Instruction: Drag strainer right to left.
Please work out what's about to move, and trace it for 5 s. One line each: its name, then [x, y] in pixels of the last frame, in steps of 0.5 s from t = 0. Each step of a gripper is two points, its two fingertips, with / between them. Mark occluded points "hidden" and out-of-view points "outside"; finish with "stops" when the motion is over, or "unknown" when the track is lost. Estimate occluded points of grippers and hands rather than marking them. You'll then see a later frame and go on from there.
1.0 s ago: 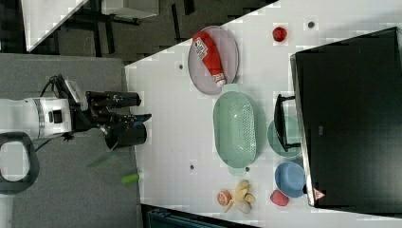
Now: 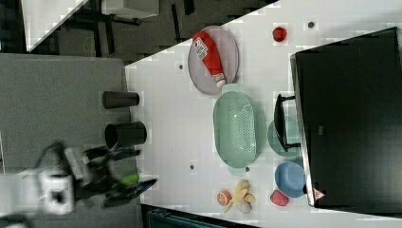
green oval strainer: [235, 129] [235, 129] [235, 129] [232, 129] [230, 129] [224, 130] [207, 136] [195, 137] [187, 137] [179, 138] [171, 138]
black robot gripper: [141, 152]/[157, 180] [186, 138]/[197, 165] [227, 125]/[233, 150] [226, 124]/[231, 149] [225, 124]/[229, 148] [222, 125]/[225, 148] [209, 130]/[211, 153] [198, 132]/[200, 153] [189, 132]/[191, 152] [181, 133]/[183, 152] [172, 133]/[175, 153]

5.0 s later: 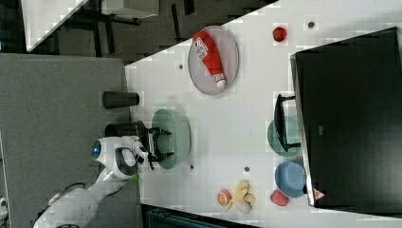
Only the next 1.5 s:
black robot gripper: [171, 134]/[174, 153] [171, 137]/[172, 156] [160, 129]/[163, 152] [134, 104]/[141, 136]

